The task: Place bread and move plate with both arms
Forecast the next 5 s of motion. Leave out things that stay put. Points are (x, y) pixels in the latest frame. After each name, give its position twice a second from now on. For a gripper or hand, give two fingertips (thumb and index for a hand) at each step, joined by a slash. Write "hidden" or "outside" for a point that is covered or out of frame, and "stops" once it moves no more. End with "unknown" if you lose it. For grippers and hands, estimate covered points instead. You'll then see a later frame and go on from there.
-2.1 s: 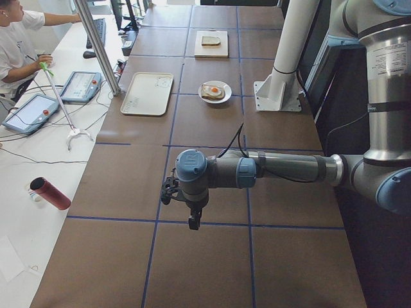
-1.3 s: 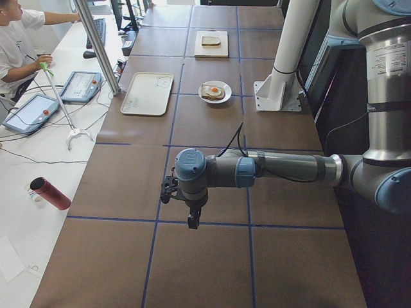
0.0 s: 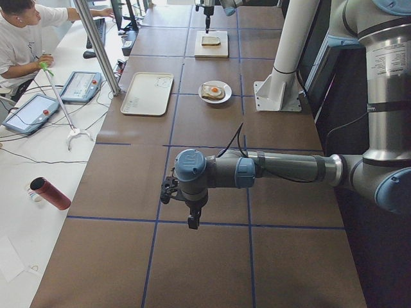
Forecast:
plain bread slice: (211, 41) (211, 41) (211, 41) (211, 41) (211, 41) (211, 41) (211, 42) (211, 42) (209, 44) (206, 45) (205, 53)
hand on the left: (49, 55)/(53, 59) (49, 55)/(53, 59) (49, 55)/(53, 59) (48, 58)/(51, 62) (46, 61)/(49, 64) (39, 54)/(43, 58) (29, 39)/(34, 45) (19, 25)/(26, 32) outside outside outside
hand on the right: (110, 16)/(116, 12) (110, 16)/(116, 13) (109, 17)/(114, 14) (84, 32)/(88, 31) (59, 47)/(62, 48) (43, 52)/(46, 54) (35, 50)/(39, 50) (28, 47)/(33, 46) stops
robot's right gripper: (207, 33)/(207, 30) (206, 36)/(206, 33) (207, 38)/(206, 35) (207, 39)/(207, 37) (207, 39)/(207, 37) (207, 40)/(207, 38) (208, 40)/(208, 39) (208, 40)/(208, 40) (208, 40)/(208, 40) (204, 38)/(204, 38) (197, 45)/(197, 45)

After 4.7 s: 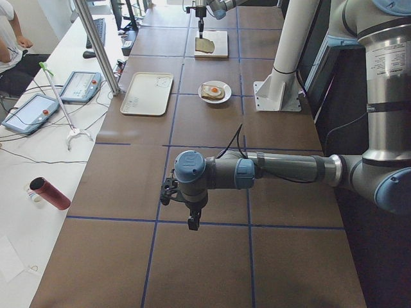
plain bread slice: (205, 46) (205, 60) (206, 75) (211, 84) (214, 89) stops
robot's left gripper: (197, 226)/(202, 203) (197, 225)/(201, 202) (197, 225)/(201, 202) (196, 224)/(201, 201) (196, 224)/(201, 201) (197, 225)/(201, 202) (191, 222)/(198, 199) (175, 213)/(185, 192) (171, 203)/(180, 182) (179, 181)/(184, 161) (191, 150)/(192, 131)
robot's right gripper: (199, 39)/(199, 39) (198, 57)/(198, 57) (204, 75)/(204, 75) (209, 82)/(209, 82) (211, 82)/(211, 82) (209, 81)/(209, 80) (195, 66)/(196, 63) (187, 42)/(186, 37) (199, 17)/(196, 12) (209, 6)/(206, 1) (213, 2)/outside

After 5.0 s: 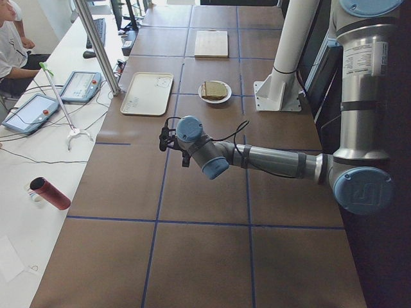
plain bread slice: (216, 89) (216, 89) (216, 89) (216, 89) (216, 89) (216, 89) (216, 89) (215, 87) (211, 83) (189, 80) (167, 77)
white round plate: (215, 92) (215, 92) (215, 92) (215, 92) (215, 92) (215, 92) (215, 92) (215, 90) (212, 87) (190, 84) (168, 81)
toast with fried egg: (213, 92) (213, 92) (213, 92) (213, 92) (213, 92) (213, 92) (213, 92) (213, 90) (209, 87) (187, 84) (165, 81)
hand on the right: (30, 47)/(35, 46) (35, 49)/(40, 49) (40, 51)/(46, 52) stops
robot's left gripper: (191, 149)/(192, 130) (202, 122)/(200, 105) (217, 107)/(214, 92) (220, 105)/(217, 92) (219, 106)/(217, 95) (218, 105)/(217, 99) (219, 105)/(218, 100) (219, 101)/(219, 100) (219, 94)/(219, 94) (205, 87)/(205, 86) (173, 84)/(173, 84)

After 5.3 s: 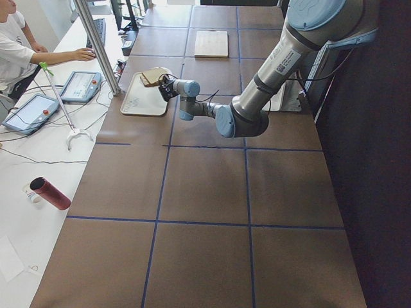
plain bread slice: (153, 76) (151, 80) (148, 84) (147, 88) stops
white round plate: (155, 79) (152, 83) (149, 88) (147, 91) stops
toast with fried egg: (152, 80) (149, 84) (146, 88) (144, 92) stops
hand on the left: (91, 51)/(96, 54) (90, 50)/(95, 53) (89, 50)/(94, 53) (88, 49)/(93, 52) (85, 46)/(90, 49) (83, 44)/(87, 47) outside (6, 6)/(3, 3) (16, 21)/(15, 19) (29, 41)/(30, 39) (42, 61)/(46, 60)
hand on the right: (42, 51)/(47, 53) (42, 52)/(47, 53) (41, 52)/(46, 53) (41, 52)/(46, 53) (41, 52)/(46, 53) (41, 52)/(46, 53) (41, 52)/(46, 53) (41, 52)/(46, 53) (41, 54)/(46, 55) (40, 58)/(45, 58) (40, 61)/(45, 61)
robot's left gripper: (159, 88)/(159, 87) (154, 94)/(154, 93) (157, 98)/(152, 88) (159, 104)/(152, 90) (150, 115)/(145, 98) (140, 150)/(142, 131) (127, 186)/(138, 168) (153, 202)/(165, 184) (190, 222)/(196, 199) (196, 229)/(201, 205) (197, 228)/(201, 205)

